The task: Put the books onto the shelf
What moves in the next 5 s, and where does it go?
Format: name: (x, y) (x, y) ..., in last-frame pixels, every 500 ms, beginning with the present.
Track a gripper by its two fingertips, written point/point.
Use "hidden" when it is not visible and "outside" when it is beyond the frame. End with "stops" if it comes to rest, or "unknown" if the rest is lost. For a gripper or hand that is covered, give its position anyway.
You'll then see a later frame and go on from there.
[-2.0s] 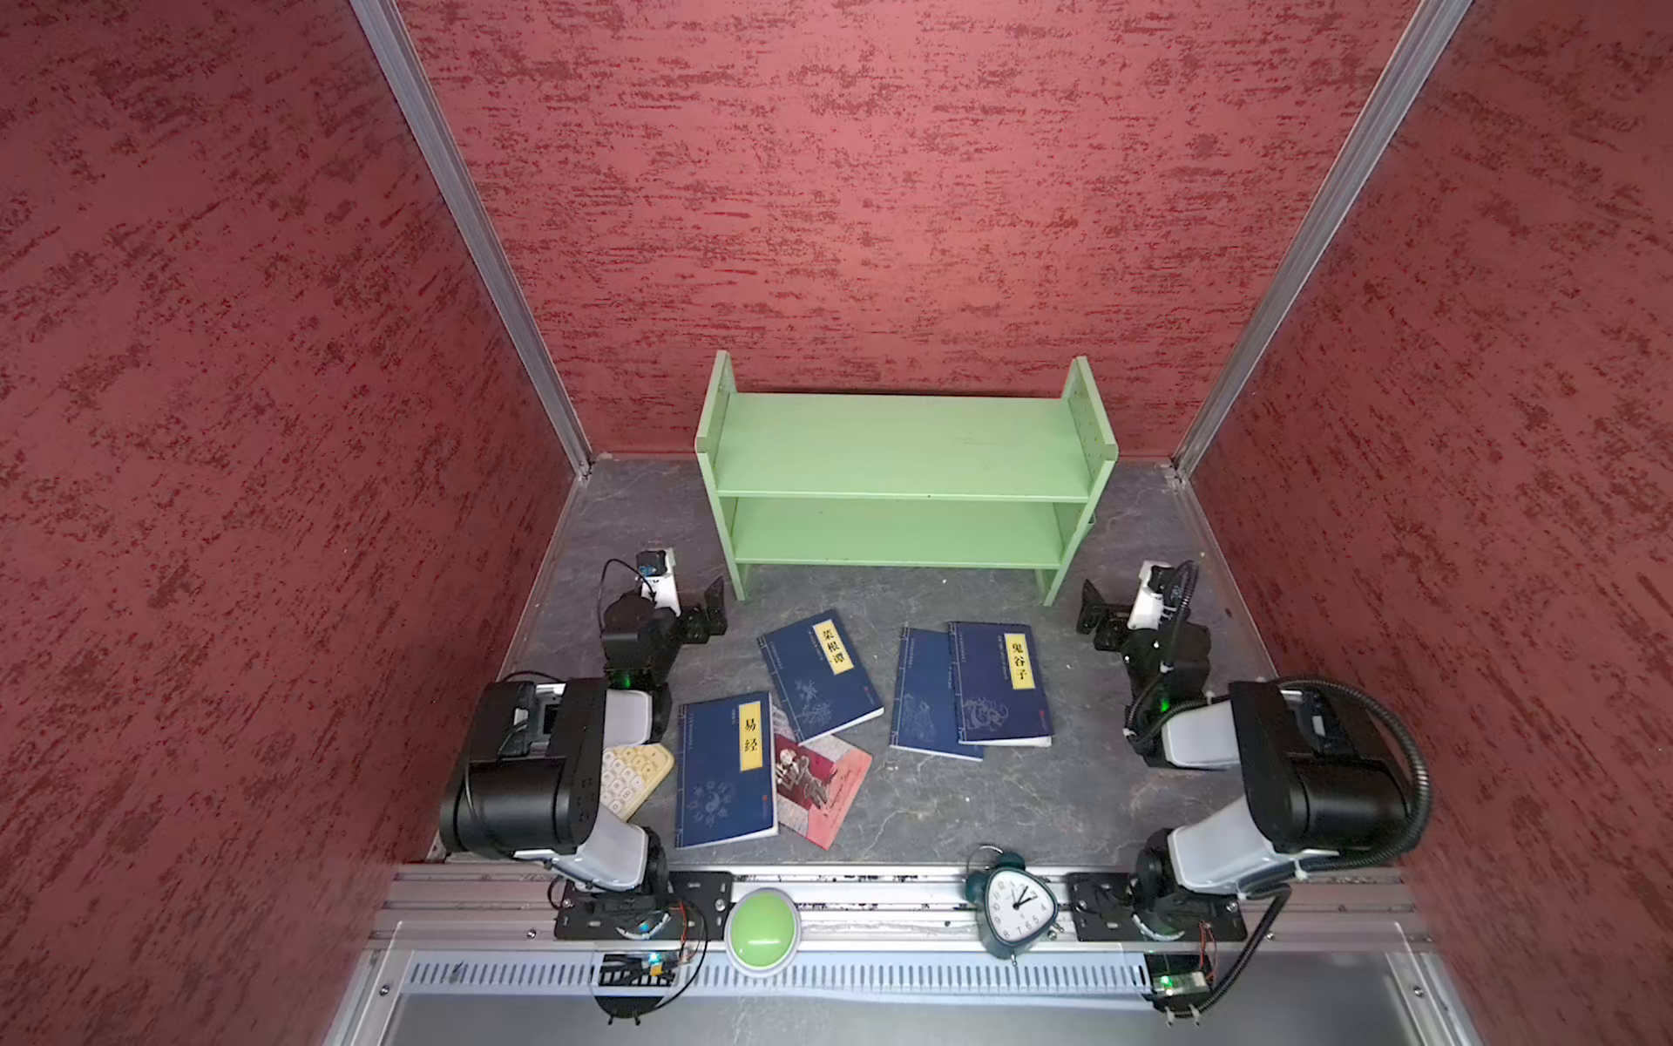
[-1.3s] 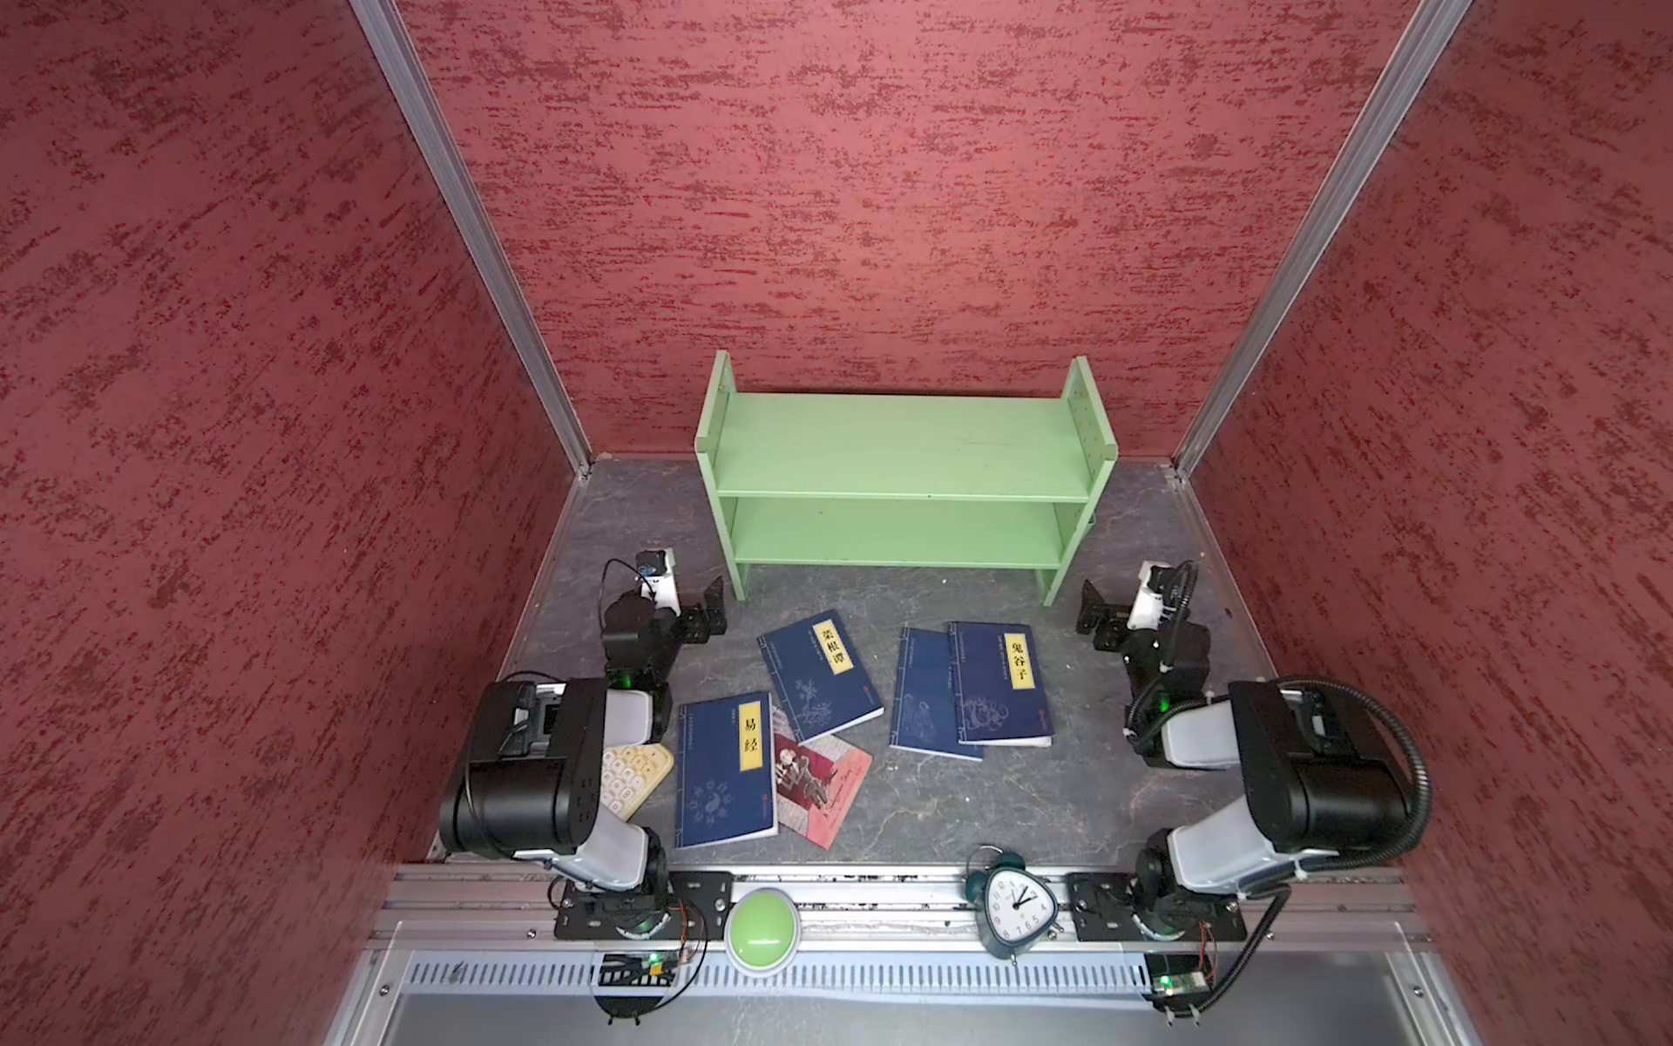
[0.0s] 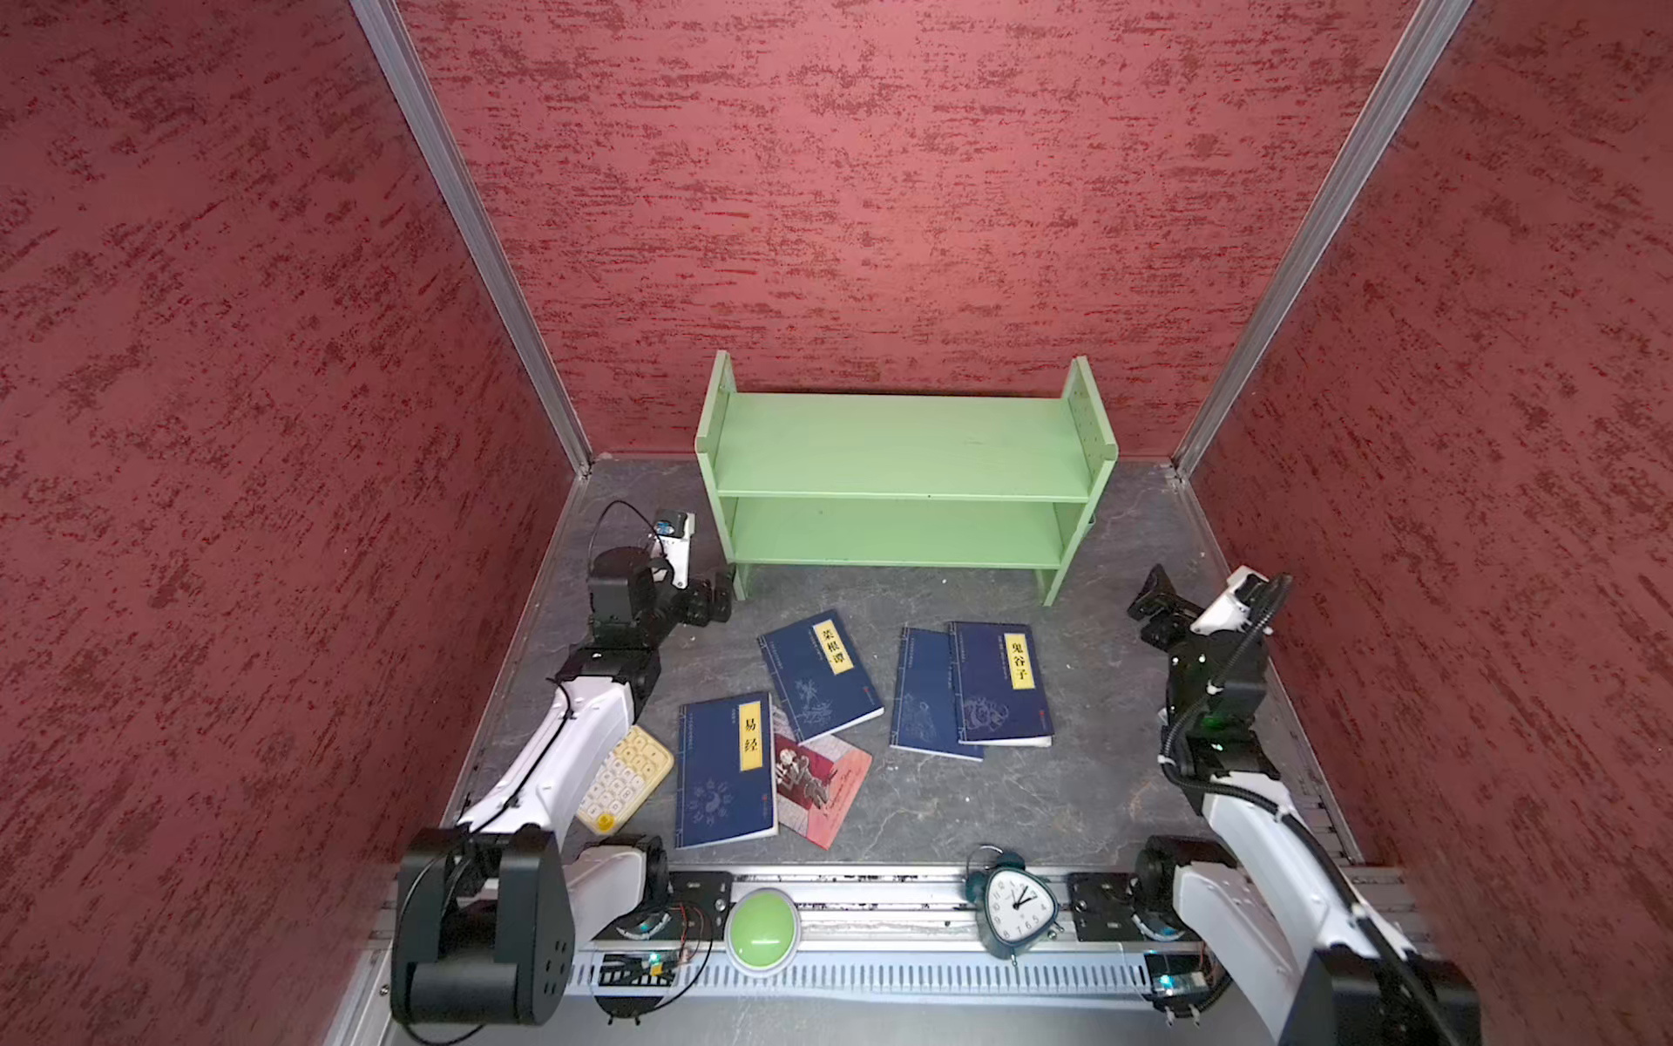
robot's left gripper: (671, 555)/(734, 566) (779, 611)/(825, 662) (848, 662)/(900, 701) (880, 673)/(931, 699) (899, 678)/(948, 698) (900, 683)/(949, 701) (902, 689)/(951, 707) (910, 678)/(961, 696) (915, 679)/(967, 692) (916, 686)/(967, 695) (929, 695)/(977, 700)
robot's right gripper: (1154, 568)/(1215, 599) (1088, 613)/(1137, 650) (1034, 653)/(1081, 686) (1015, 668)/(1062, 698) (1001, 667)/(1042, 691) (994, 678)/(1032, 699) (999, 682)/(1031, 701) (1002, 684)/(1025, 698) stops

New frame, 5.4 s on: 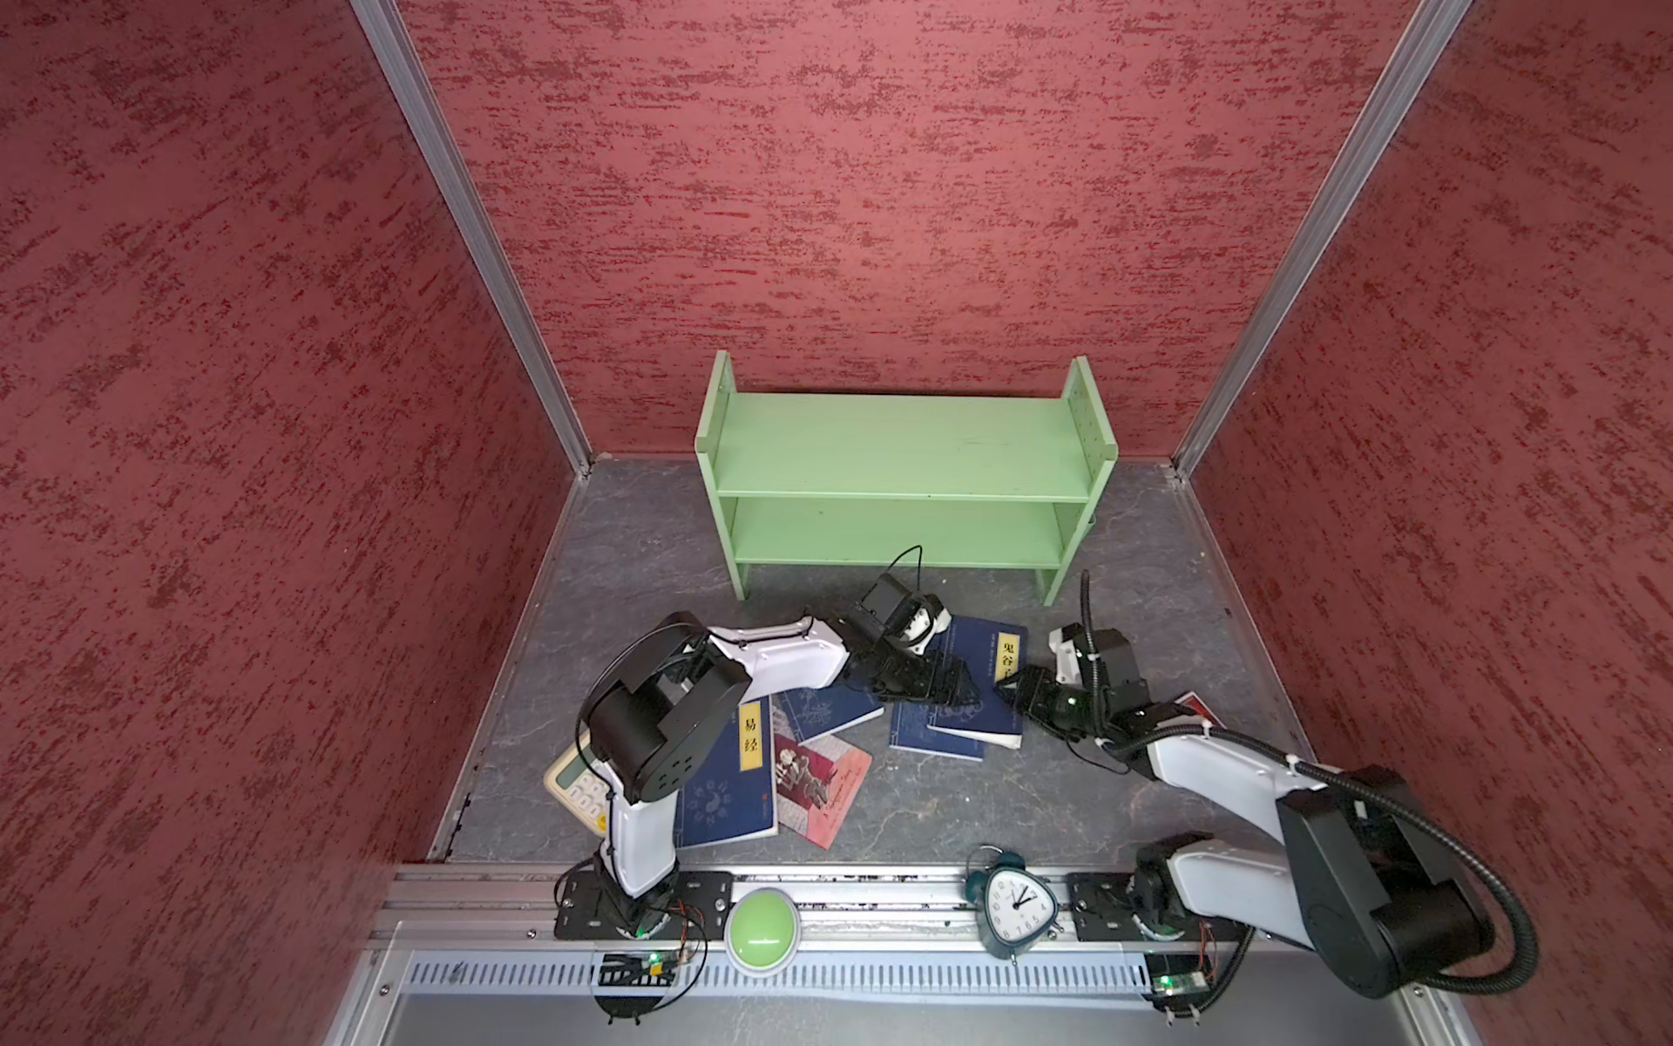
dark indigo book with yellow label: (980, 680) (988, 688) (986, 696) (980, 697) (975, 698) (972, 700) (970, 701) (972, 701) (975, 692) (994, 703) (988, 570)
robot's left gripper: (930, 698)/(978, 701) (947, 723)/(994, 727) (928, 725)/(978, 733) (929, 712)/(980, 712) (932, 711)/(979, 701) (934, 716)/(975, 699) (939, 715)/(967, 702) (949, 720)/(954, 718) (946, 713)/(951, 712) (962, 726)/(966, 727) (972, 597)/(976, 599)
robot's right gripper: (993, 690)/(1017, 705) (993, 690)/(1017, 704) (995, 689)/(1025, 706) (988, 689)/(1012, 702) (987, 697)/(1010, 709) (982, 695)/(1003, 706) (981, 702)/(1002, 714) (983, 702)/(1005, 716) (1000, 662)/(1027, 676) (1033, 597)/(1063, 612) (1096, 502)/(1132, 520)

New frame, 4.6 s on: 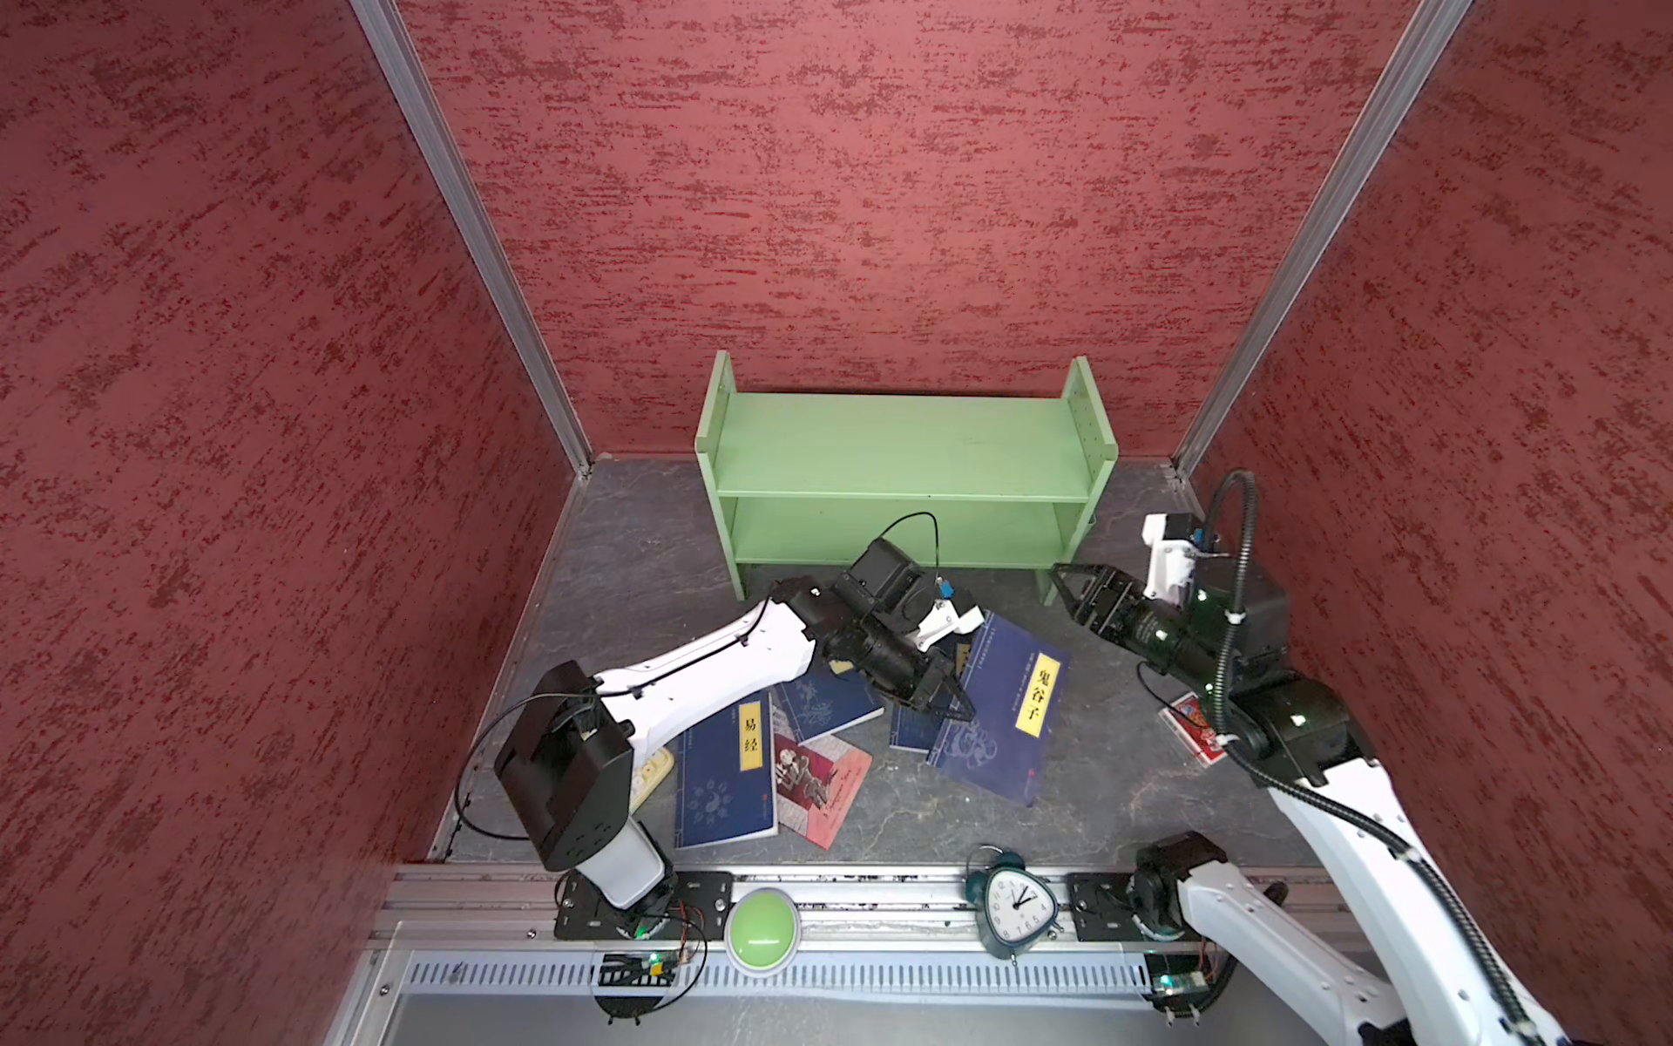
dark indigo book with yellow label: (999, 706) (986, 536) (872, 428) (863, 427) (853, 432) (842, 434) (855, 424) (852, 426) (842, 437) stops
robot's left gripper: (967, 716)/(970, 717) (953, 561)/(957, 562) (852, 456)/(854, 453) (848, 453)/(850, 449) (840, 459)/(841, 455) (828, 482)/(839, 454) (802, 497)/(817, 468) (761, 479)/(775, 453) (741, 465)/(752, 436) (744, 475)/(755, 445) (747, 447)/(764, 420)
robot's right gripper: (1048, 574)/(1079, 589) (1084, 495)/(1118, 513) (953, 493)/(974, 512) (869, 495)/(885, 512) (865, 481)/(868, 485) (862, 479)/(864, 481) (880, 466)/(882, 467) (886, 461)/(888, 463) (881, 462)/(884, 465) (887, 444)/(899, 453) (902, 441)/(927, 453)

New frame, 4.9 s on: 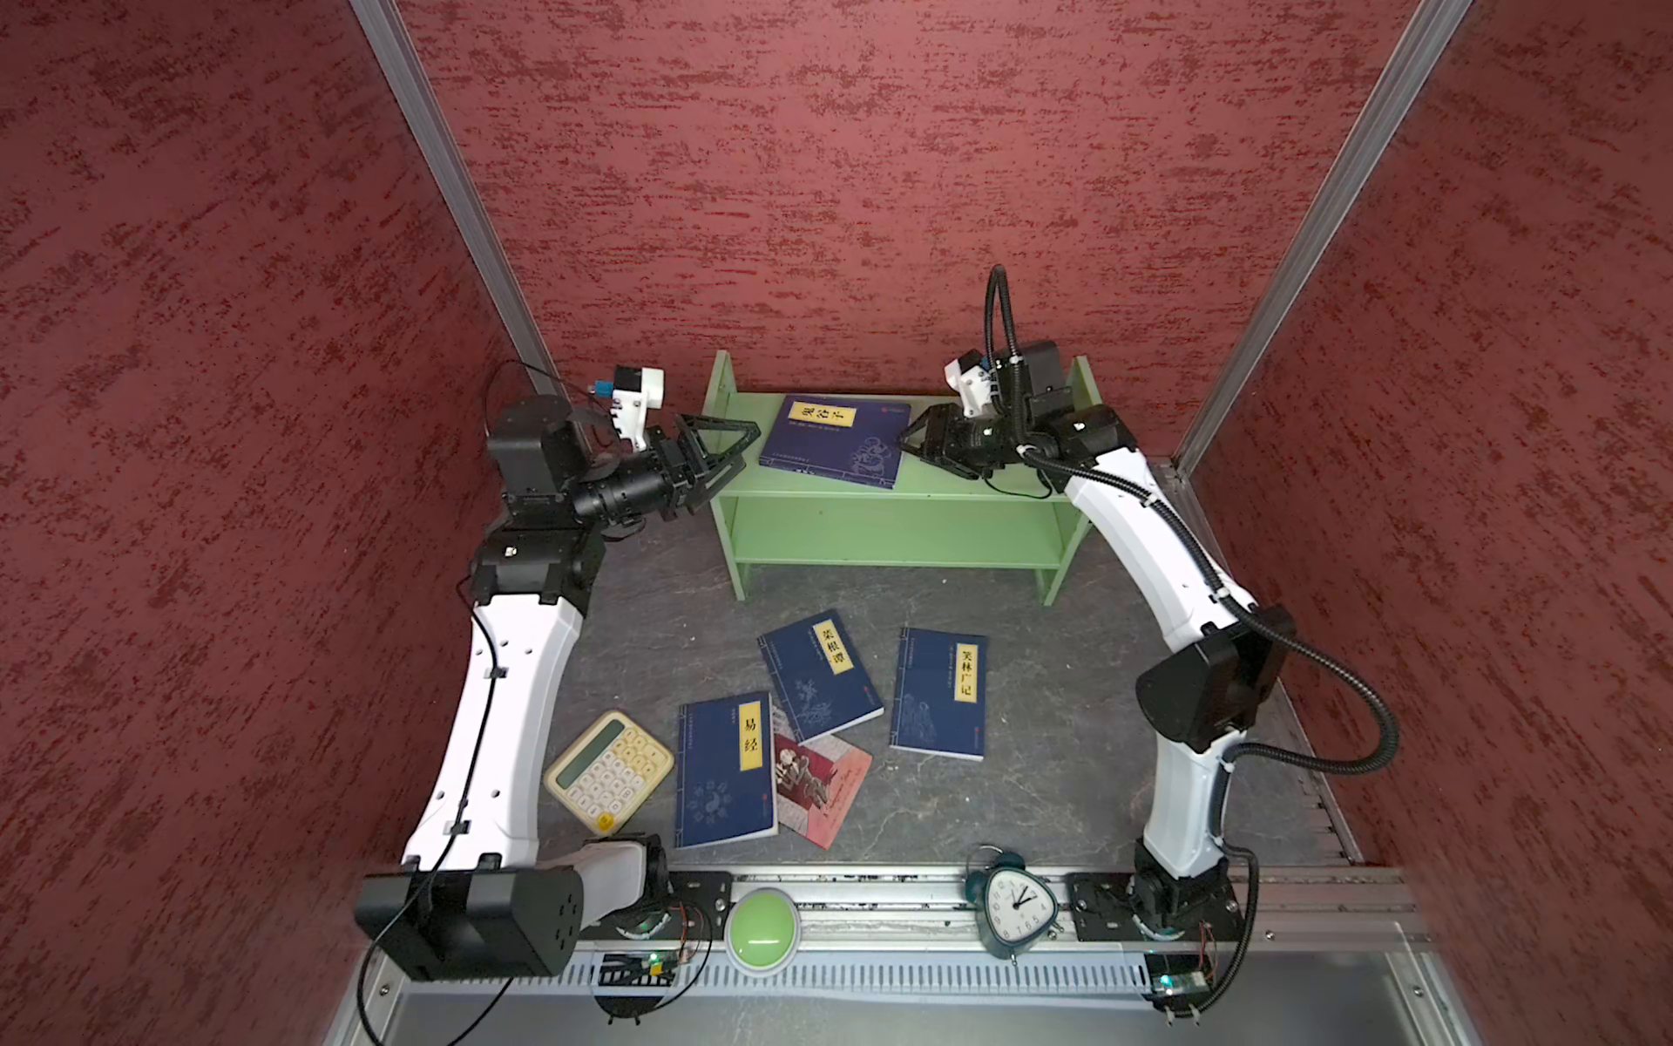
robot's left gripper: (744, 460)/(756, 432) (794, 410)/(837, 394) (770, 393)/(837, 382) (763, 394)/(829, 384) (756, 417)/(819, 403) (766, 423)/(828, 407) (773, 440)/(835, 423) (775, 450)/(837, 431) (777, 461)/(839, 441) (778, 460)/(840, 439) (751, 416)/(818, 398)

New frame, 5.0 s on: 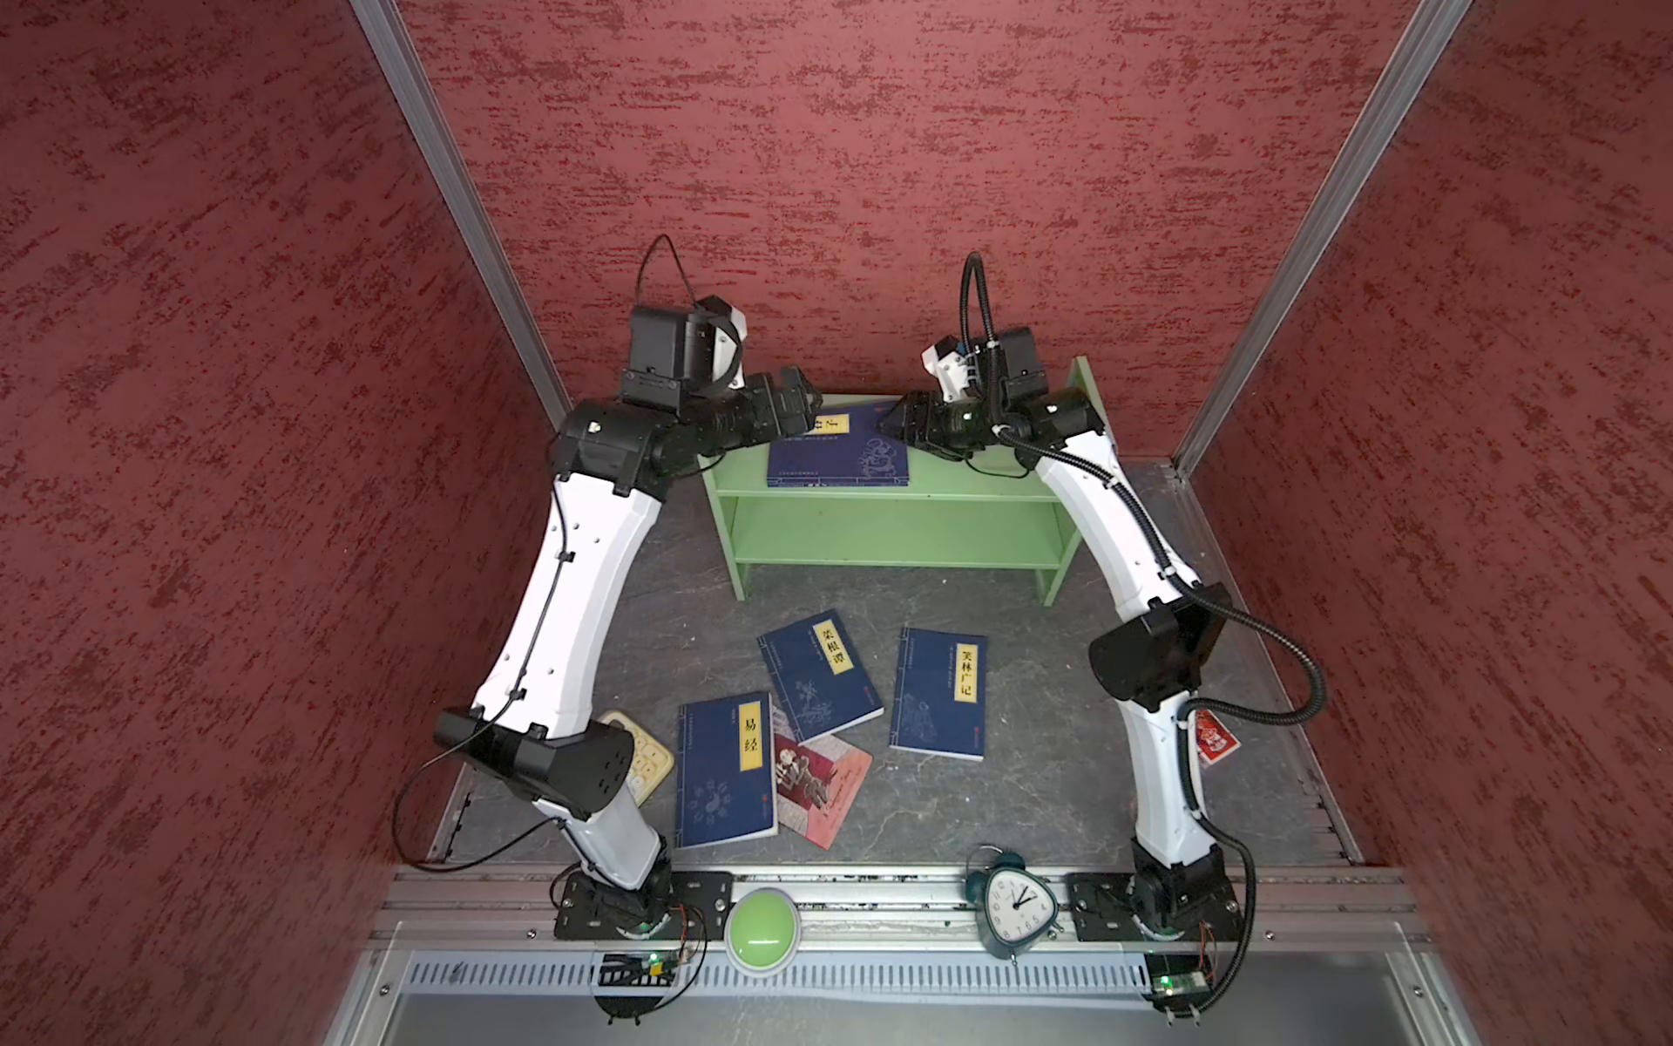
dark indigo book with yellow label: (839, 445) (821, 447) (821, 447) (821, 447) (812, 449) (804, 450) stops
robot's left gripper: (751, 416)/(818, 398) (684, 393)/(750, 367) (673, 475)/(728, 442) (683, 479)/(730, 442) (699, 493)/(741, 454) (720, 505)/(758, 468) (738, 518)/(779, 484) (733, 501)/(777, 469) stops
robot's right gripper: (878, 426)/(907, 437) (860, 428)/(889, 440) (873, 429)/(906, 442) (860, 442)/(890, 452) (852, 447)/(881, 457) (847, 444)/(874, 454) (841, 445)/(869, 456) (838, 446)/(866, 457) (834, 444)/(861, 456) (832, 443)/(860, 454) (844, 431)/(879, 443)

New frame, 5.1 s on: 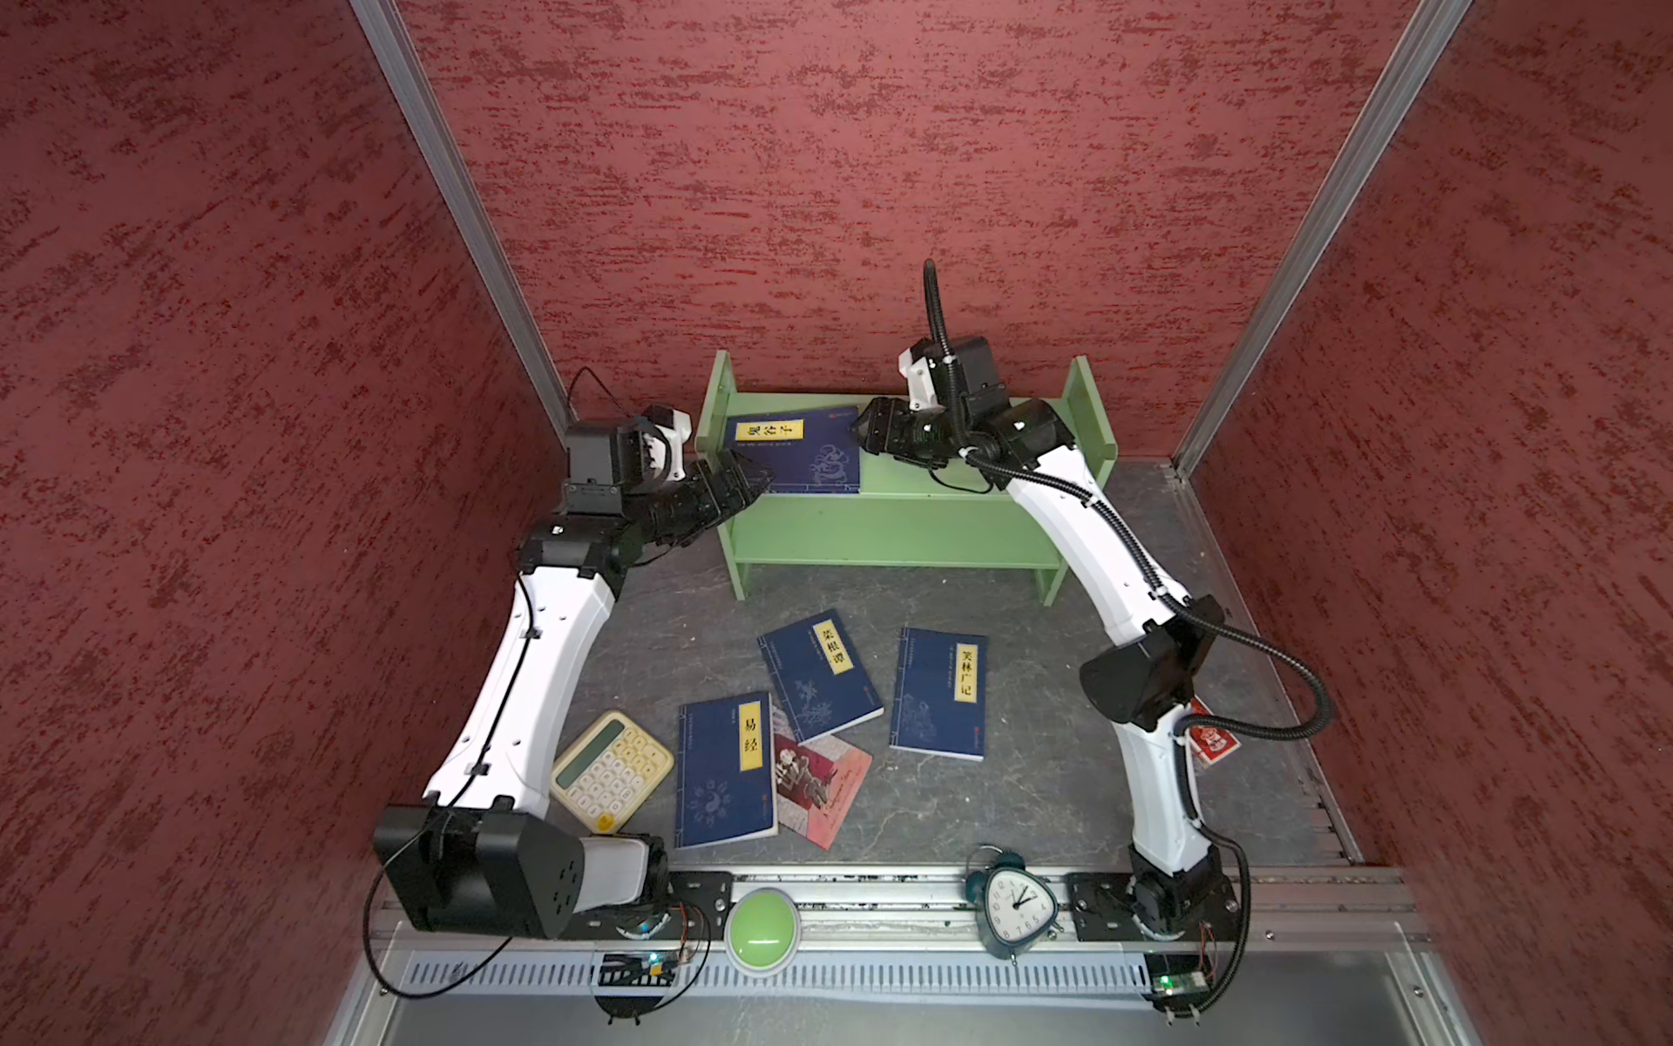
robot's left gripper: (727, 502)/(772, 472) (829, 625)/(870, 630) (869, 680)/(920, 695) (884, 688)/(939, 699) (899, 685)/(953, 691) (907, 687)/(953, 686) (908, 702)/(947, 695) (891, 709)/(935, 701) (897, 726)/(943, 717) (904, 726)/(945, 709) (897, 707)/(936, 692)
robot's right gripper: (854, 428)/(891, 439) (921, 517)/(961, 516) (952, 684)/(989, 697) (957, 685)/(994, 703) (968, 676)/(1002, 696) (959, 670)/(990, 690) (958, 669)/(989, 688) (959, 682)/(992, 702) (960, 687)/(994, 706) (949, 681)/(982, 698) (945, 684)/(978, 699)

